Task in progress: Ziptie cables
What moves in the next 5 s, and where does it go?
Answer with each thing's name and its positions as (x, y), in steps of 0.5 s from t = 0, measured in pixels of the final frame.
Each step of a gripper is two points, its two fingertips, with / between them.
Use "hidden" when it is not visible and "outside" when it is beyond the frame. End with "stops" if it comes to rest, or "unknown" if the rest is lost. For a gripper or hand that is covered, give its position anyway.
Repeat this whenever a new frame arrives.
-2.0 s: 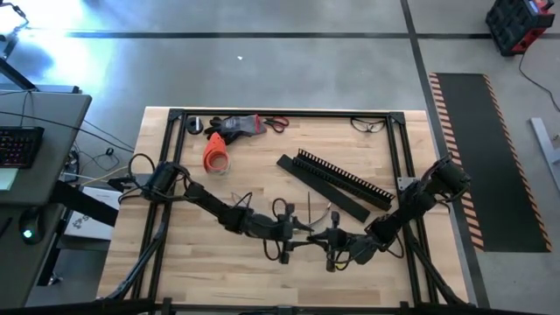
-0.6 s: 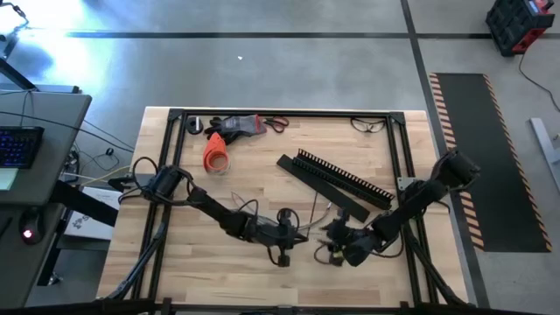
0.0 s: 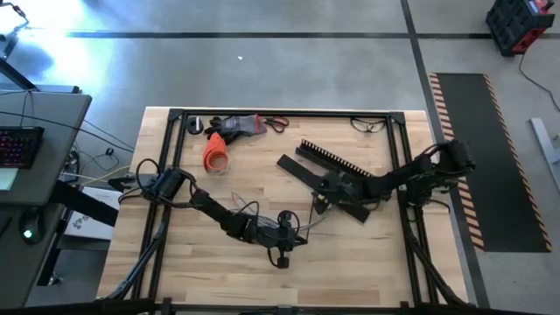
black zip tie: (311, 219) (309, 222) (312, 227) (317, 232) (316, 236) (308, 226) (315, 227) (314, 228) (313, 229) (311, 223) (309, 214)
flat black duct cover: (323, 188) (313, 192) (311, 194) stops
robot's left gripper: (308, 242)/(308, 242) (308, 242)/(308, 242) (310, 242)/(310, 242) (313, 243)/(313, 243) (311, 242)/(311, 242) (291, 226)/(291, 226) (293, 224)/(293, 224) (278, 203)/(279, 204) (294, 197)/(295, 206) (295, 202)/(296, 202) (301, 204)/(301, 204)
robot's right gripper: (311, 193)/(317, 187) (305, 195)/(310, 190) (307, 202)/(307, 202) (317, 213)/(317, 213) (308, 221)/(308, 221) (290, 209)/(290, 209) (289, 197)/(289, 197) (293, 199)/(293, 199) (291, 200)/(291, 200) (293, 201)/(293, 201) (300, 201)/(305, 194)

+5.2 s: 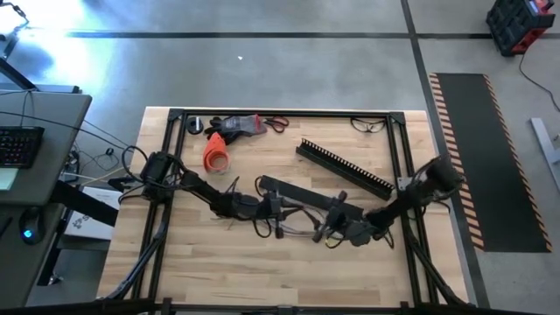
black zip tie: (308, 210) (307, 208) (305, 206) (303, 205) (302, 205) (301, 204) (303, 215) (321, 248) (326, 271) (323, 266) (321, 261)
robot's left gripper: (304, 206)/(304, 206) (304, 203)/(304, 203) (292, 193)/(292, 193) (285, 199)/(285, 199) (285, 190)/(285, 190) (285, 189)/(285, 189) (285, 182)/(285, 183) (288, 170)/(290, 178) (295, 215)/(293, 224) (297, 230)/(294, 238) (297, 232)/(296, 234)
robot's right gripper: (302, 210)/(310, 198) (301, 214)/(307, 203) (310, 216)/(315, 202) (323, 241)/(321, 225) (323, 218)/(315, 216) (314, 224)/(310, 222) (299, 230)/(299, 230) (313, 260)/(313, 260) (332, 285)/(332, 285) (336, 273)/(336, 273) (335, 272)/(335, 272)

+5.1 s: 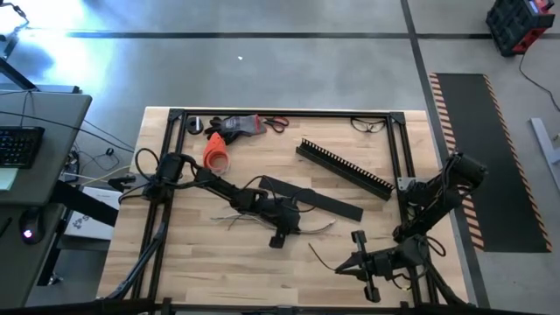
black zip tie: (320, 260) (311, 250) (296, 243) (291, 231) (292, 221) stops
robot's left gripper: (296, 233)/(296, 233) (302, 227)/(302, 227) (304, 230)/(304, 230) (297, 225)/(296, 231) (283, 239)/(283, 245) (285, 240)/(284, 248) (291, 240)/(290, 244) (291, 241)/(291, 241) (291, 242)/(291, 242) (296, 250)/(296, 250) (297, 251)/(297, 251)
robot's right gripper: (335, 272)/(335, 272) (321, 267)/(321, 267) (300, 254)/(300, 254) (288, 248)/(288, 248) (285, 242)/(285, 242) (286, 242)/(286, 242) (286, 243)/(286, 243) (286, 242)/(286, 242) (290, 254)/(289, 241) (297, 221)/(301, 210) (287, 198)/(292, 188)

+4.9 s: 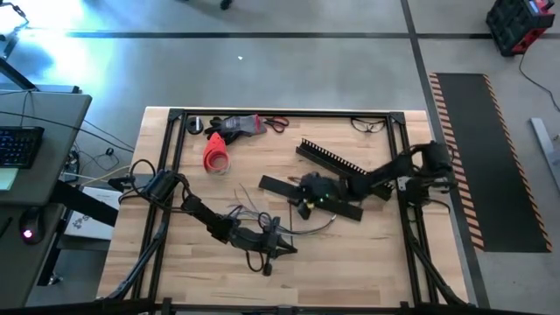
flat black duct cover: (311, 198) (305, 202) (306, 210) stops
robot's left gripper: (297, 251)/(297, 251) (297, 251)/(297, 251) (297, 251)/(297, 251) (297, 251)/(297, 251) (298, 248)/(298, 248) (295, 238)/(295, 238) (294, 243)/(294, 243) stops
robot's right gripper: (287, 201)/(292, 191) (284, 202)/(286, 193) (286, 207)/(286, 203) (288, 209)/(288, 209) (299, 211)/(299, 211) (290, 216)/(290, 216) (293, 217)/(293, 217) (293, 221)/(293, 221) (292, 222)/(292, 222) stops

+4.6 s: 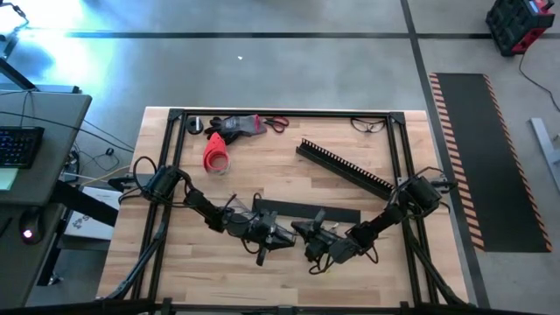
robot's left gripper: (294, 245)/(294, 245) (295, 242)/(295, 242) (295, 239)/(295, 239) (295, 238)/(295, 238) (294, 241)/(294, 241) (301, 238)/(301, 238) (299, 236)/(299, 236) stops
robot's right gripper: (291, 224)/(291, 224) (291, 226)/(291, 226) (289, 230)/(289, 230) (289, 232)/(289, 231) (295, 242)/(298, 230) (302, 242)/(306, 229) (302, 245)/(306, 235) (299, 246)/(304, 236) (301, 238)/(302, 236) (302, 238)/(303, 237) (300, 238)/(304, 232)

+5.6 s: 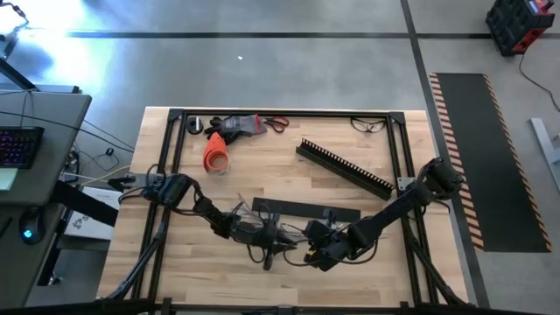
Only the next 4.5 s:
robot's right gripper: (303, 233)/(303, 233) (299, 239)/(299, 239) (300, 241)/(300, 241) (301, 244)/(301, 244) (301, 245)/(301, 245) (301, 244)/(301, 244) (307, 248)/(307, 248) (325, 268)/(325, 268) (306, 246)/(310, 237) (303, 241)/(304, 238)

